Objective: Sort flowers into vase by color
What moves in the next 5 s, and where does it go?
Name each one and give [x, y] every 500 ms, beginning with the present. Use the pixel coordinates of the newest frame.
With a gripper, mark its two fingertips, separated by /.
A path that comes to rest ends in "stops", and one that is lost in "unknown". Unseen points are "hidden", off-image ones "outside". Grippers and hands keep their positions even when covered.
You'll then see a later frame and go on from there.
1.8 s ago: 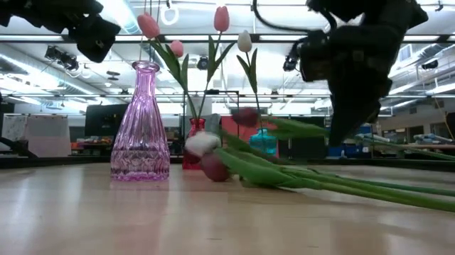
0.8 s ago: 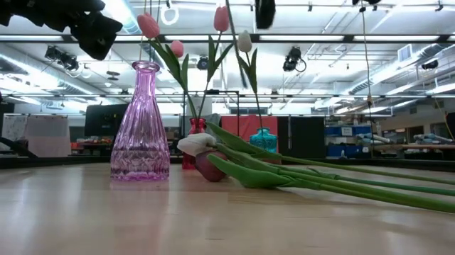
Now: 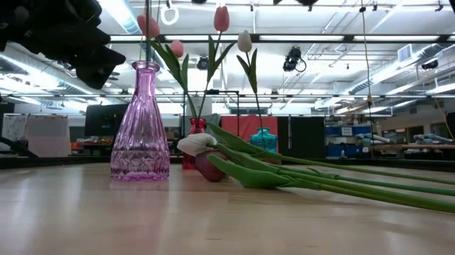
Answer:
dark red tulip: [148, 30] [148, 31] [147, 36] [145, 41] [143, 47] [139, 51] stops
dark red tulip: [341, 178] [341, 178] [341, 178] [341, 178] [341, 178] [341, 178] [341, 178] [341, 176] [301, 144] [243, 99] [169, 23]
robot's left gripper: [124, 59]/[110, 41] [126, 66]/[115, 51] [128, 65]/[117, 50] [127, 51]/[114, 35] [122, 57]/[108, 40] [122, 55]/[108, 37] [116, 47]/[101, 29] [114, 63]/[103, 47] [110, 61]/[97, 45] [116, 46]/[103, 30] [115, 50]/[101, 32]
robot's right gripper: outside outside outside outside/[139, 2] [217, 97]/[219, 103] [279, 149]/[285, 151] [283, 161]/[289, 163] [283, 170]/[288, 171] [267, 138]/[267, 139] [199, 16]/[199, 17] outside

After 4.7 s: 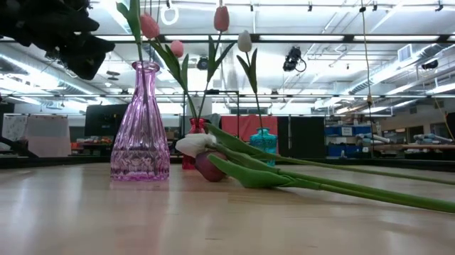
white tulip: [277, 158] [277, 158] [277, 158] [277, 158] [277, 158] [277, 158] [277, 158] [277, 158] [277, 158] [278, 158] [295, 146]
dark red tulip: hidden [169, 23] [166, 24] [164, 26] [162, 29] [155, 46] [152, 56] stops
robot's left gripper: [113, 47]/[99, 28] [115, 52]/[101, 34] [120, 54]/[109, 39] [120, 56]/[110, 41] [121, 55]/[110, 39] [122, 44]/[111, 29] [118, 35]/[104, 20] [114, 24]/[99, 7] [118, 19]/[104, 2] [117, 19]/[103, 1] [111, 13]/outside
robot's right gripper: outside outside outside outside outside outside outside/[158, 12] [208, 89]/[212, 98] [261, 132]/[261, 137] [290, 166]/[288, 167] [325, 167]/[325, 167]

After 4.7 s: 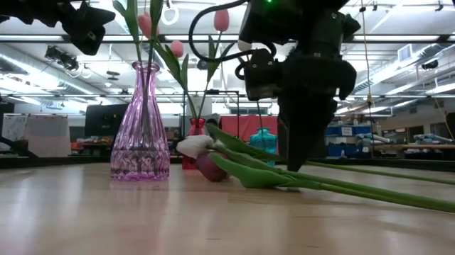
white tulip: [279, 159] [306, 137] [297, 110] [266, 79] [263, 67] [259, 66] [253, 81] [254, 81] [245, 89] stops
robot's left gripper: [114, 16]/outside [112, 11]/outside [111, 20]/outside [114, 21]/[100, 2] [114, 26]/[101, 6] [117, 27]/[105, 9] [115, 35]/[103, 18] [115, 35]/[103, 19] [115, 34]/[103, 20] [117, 33]/[105, 18] [118, 32]/[107, 17]
robot's right gripper: [293, 169]/[293, 169] [314, 149]/[315, 149] [329, 118]/[329, 118] [264, 86]/[265, 86] [261, 60]/[261, 60] [253, 74]/[253, 74] [250, 87]/[252, 88] [267, 90]/[268, 92] [277, 109]/[281, 114] [263, 141]/[271, 146] [249, 154]/[258, 155]

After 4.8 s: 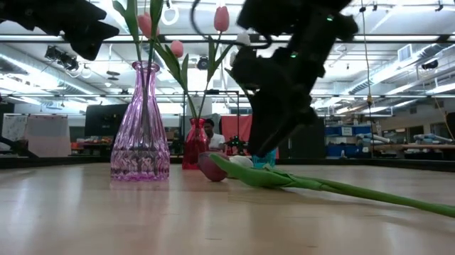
dark red tulip: [304, 184] [304, 184] [304, 184] [304, 185] [299, 183] [296, 167] [303, 149] [309, 158] [314, 167] [316, 170] [316, 170]
white tulip: [316, 182] [316, 182] [316, 182] [317, 183] [313, 180] [304, 162] [303, 144] [316, 154] [329, 164] [327, 156] [315, 136]
robot's left gripper: [118, 32]/[106, 17] [118, 34]/[106, 19] [117, 40]/[106, 25] [118, 41]/[108, 27] [118, 42]/[108, 27] [118, 41]/[108, 26] [118, 43]/[109, 28] [116, 50]/[106, 37] [117, 50]/[108, 36] [115, 55]/[106, 42] [115, 54]/[106, 41]
robot's right gripper: [252, 153]/[261, 155] [248, 153]/[257, 155] [266, 157]/[273, 160] [298, 169]/[306, 175] [294, 183]/[299, 186] [292, 150]/[292, 150] [296, 146]/[296, 146] [326, 165]/[329, 162] [310, 163]/[313, 161] [312, 173]/[315, 171] [318, 159]/[318, 158]

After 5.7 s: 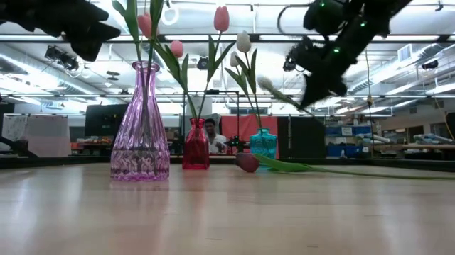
white tulip: [245, 89] [245, 89] [244, 88] [242, 81] [242, 81] [242, 81] [243, 81] [246, 81] [257, 83] stops
white tulip: [299, 107] [274, 54] [262, 52] [259, 59] [259, 57] [261, 51] [261, 55] [264, 68] [266, 82] [263, 78] [262, 76]
white tulip: [252, 79] [252, 79] [253, 78] [256, 72] [257, 72] [258, 72] [259, 72] [262, 72] [268, 71] [270, 71] [272, 70]
teal glass vase: [263, 149] [263, 149] [263, 149] [264, 148] [264, 148] [264, 148] [264, 148] [267, 148] [278, 148] stops
robot's left gripper: [119, 33]/[108, 18] [119, 32]/[108, 17] [122, 35]/[113, 21] [119, 45]/[111, 32] [119, 46]/[111, 33] [120, 47]/[113, 35] [120, 48]/[112, 36] stops
robot's right gripper: [300, 111]/[300, 111] [268, 59]/[268, 59] [258, 61]/[258, 61] [258, 62]/[258, 62] [257, 65]/[257, 65] [258, 51]/[259, 51] [259, 59]/[259, 59] [263, 76]/[263, 76] [269, 91]/[271, 94] [299, 123]/[301, 128] [321, 164]/[322, 164]

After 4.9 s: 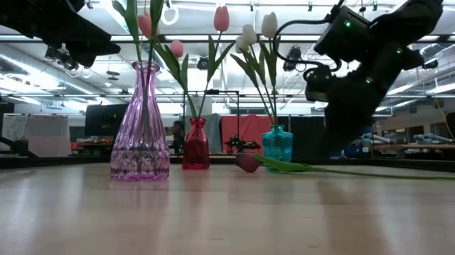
dark red tulip: [316, 170] [316, 170] [301, 121] [289, 42] [267, 22] [225, 18] [208, 15] [203, 14] [203, 14] hidden hidden
robot's left gripper: [119, 49]/[110, 39] [119, 49]/[111, 38] [116, 33]/[108, 22] outside outside outside outside outside outside outside outside
robot's right gripper: [316, 158]/[318, 160] [330, 178]/[330, 177] [319, 151]/[319, 151] [277, 32]/[277, 33] outside outside outside outside outside outside outside

